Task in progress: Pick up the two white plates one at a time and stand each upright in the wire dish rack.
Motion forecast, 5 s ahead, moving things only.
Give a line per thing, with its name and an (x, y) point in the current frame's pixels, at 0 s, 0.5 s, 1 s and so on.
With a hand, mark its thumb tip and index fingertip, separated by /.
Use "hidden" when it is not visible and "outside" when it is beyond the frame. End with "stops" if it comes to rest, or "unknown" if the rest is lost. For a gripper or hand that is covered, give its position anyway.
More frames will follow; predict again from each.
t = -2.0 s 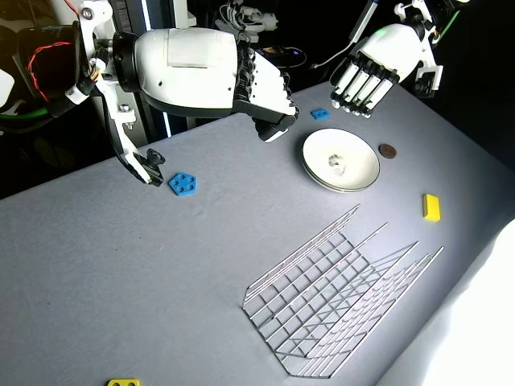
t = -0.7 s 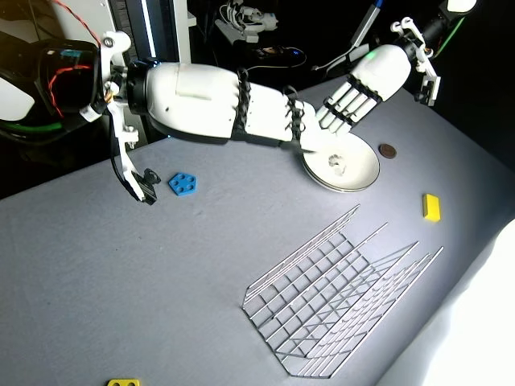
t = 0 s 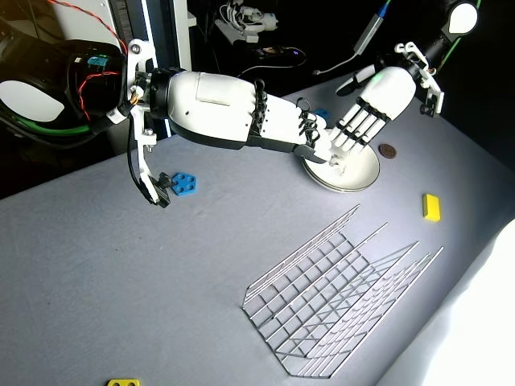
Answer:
white plate: (341, 159) (341, 159) (341, 159) (341, 160) (336, 161) (329, 163) stops
left robot hand: (249, 133)/(331, 146) (251, 133)/(333, 150) (251, 132)/(335, 150) (252, 129)/(329, 142) (254, 127)/(330, 138) (260, 134)/(335, 139) (272, 162)/(347, 147) (285, 183)/(358, 153) (291, 178)/(357, 158) (292, 178)/(343, 166) (294, 181)/(332, 169)
right robot hand: (338, 93)/(329, 142) (342, 98)/(336, 144) (343, 101)/(339, 146) (342, 101)/(337, 147) (334, 104)/(329, 150) (320, 110)/(315, 156) (319, 111)/(315, 156) (319, 112)/(315, 156) (319, 112)/(316, 157) (319, 112)/(317, 157) (321, 110)/(321, 154)

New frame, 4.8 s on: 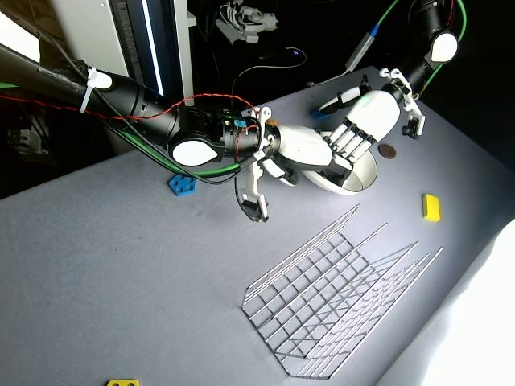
white plate: (329, 163) (327, 164) (324, 166) (327, 163) (336, 150) (348, 131) (362, 130) (381, 132) (390, 140) (390, 159) (387, 184)
left robot hand: (295, 182)/(335, 170) (294, 179)/(329, 168) (293, 177)/(323, 167) (300, 171)/(331, 161) (317, 150)/(348, 144) (329, 125)/(360, 126) (345, 117)/(376, 123) (365, 115)/(396, 122) (373, 121)/(406, 129) (374, 137)/(407, 146) (373, 159)/(407, 170)
right robot hand: (319, 112)/(317, 157) (325, 107)/(326, 151) (332, 101)/(336, 145) (347, 85)/(357, 134) (360, 74)/(378, 126) (367, 69)/(385, 123) (368, 68)/(385, 123) (368, 68)/(385, 123) (369, 68)/(385, 123) (368, 70)/(385, 124) (365, 75)/(382, 127)

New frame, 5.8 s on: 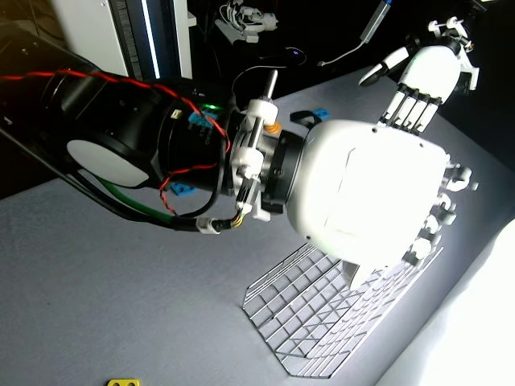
white plate: (381, 224) (385, 241) (379, 254) (365, 271) (359, 280) (354, 283) (349, 285) (350, 289) (342, 293) stops
left robot hand: (373, 193)/(406, 209) (378, 211)/(410, 229) (373, 221)/(404, 240) (359, 232)/(389, 259) (355, 240)/(383, 269) (351, 244)/(379, 272) (345, 248)/(374, 275) (350, 253)/(376, 284) (363, 246)/(419, 287) (359, 237)/(420, 282) (347, 218)/(424, 266)
right robot hand: (360, 84)/(377, 132) (363, 88)/(381, 140) (361, 88)/(379, 139) (361, 88)/(379, 139) (361, 88)/(379, 139) (361, 88)/(379, 139) (361, 88)/(379, 139) (361, 88)/(379, 139) (361, 88)/(379, 139) (358, 90)/(373, 142) (349, 96)/(358, 148)

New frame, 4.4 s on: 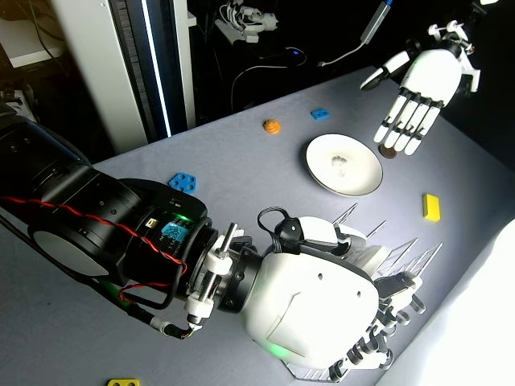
white plate: (344, 165) (344, 165) (344, 165) (344, 165) (353, 164) (357, 163) (359, 162) (360, 162) (359, 161) (358, 163) (360, 172)
left robot hand: (362, 240)/(418, 283) (348, 227)/(426, 278) (341, 182)/(412, 215) (294, 191)/(384, 174) (281, 186)/(363, 164) (292, 179)/(365, 161) (311, 185)/(377, 166) (322, 181)/(378, 167) (329, 172)/(371, 164) (331, 169)/(364, 164) (331, 177)/(363, 174)
right robot hand: (360, 88)/(377, 141) (349, 95)/(359, 147) (346, 99)/(355, 151) (344, 101)/(353, 151) (342, 103)/(352, 152) (340, 103)/(351, 152) (339, 104)/(350, 151) (339, 105)/(351, 150) (339, 104)/(354, 148) (342, 103)/(359, 148) (350, 106)/(370, 155)

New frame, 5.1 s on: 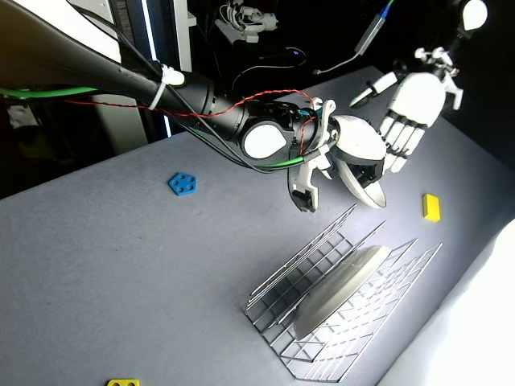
white plate: (360, 173) (356, 172) (354, 171) (362, 162) (378, 148) (388, 140) (385, 147) (382, 153) (380, 159) (380, 165) (380, 172)
left robot hand: (332, 178)/(363, 175) (334, 170)/(366, 172) (337, 159)/(367, 165) (348, 146)/(377, 153) (363, 128)/(392, 139) (373, 116)/(403, 130) (371, 123)/(402, 135) (369, 129)/(400, 140) (367, 135)/(399, 146) (368, 142)/(399, 153) (369, 149)/(399, 161)
right robot hand: (351, 106)/(371, 155) (363, 103)/(386, 155) (368, 103)/(390, 156) (370, 105)/(391, 158) stops

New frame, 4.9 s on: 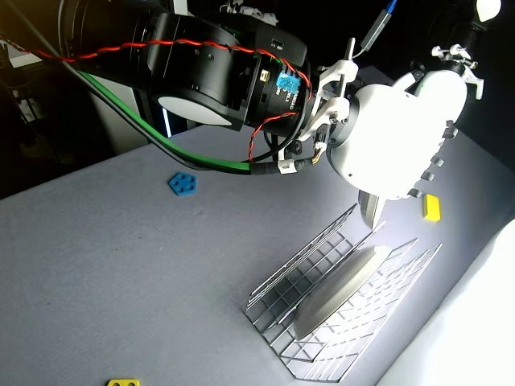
white plate: (342, 293) (342, 293) (342, 293) (342, 293) (342, 293) (345, 296) (351, 303) (354, 305) (360, 311) stops
white plate: (381, 170) (377, 183) (378, 198) (377, 217) (377, 219) (370, 228) (356, 240) (354, 239) (351, 234) stops
wire dish rack: (340, 297) (340, 297) (340, 297) (340, 297) (340, 297) (340, 297) (340, 297) (343, 300) (350, 308) stops
left robot hand: (369, 147)/(400, 160) (366, 161)/(395, 174) (367, 174)/(396, 189) (366, 188)/(394, 208) (367, 188)/(394, 210) (359, 195)/(387, 219) (344, 205)/(373, 231) (341, 204)/(377, 228) (342, 199)/(407, 216) (339, 185)/(418, 199) (332, 161)/(425, 179)

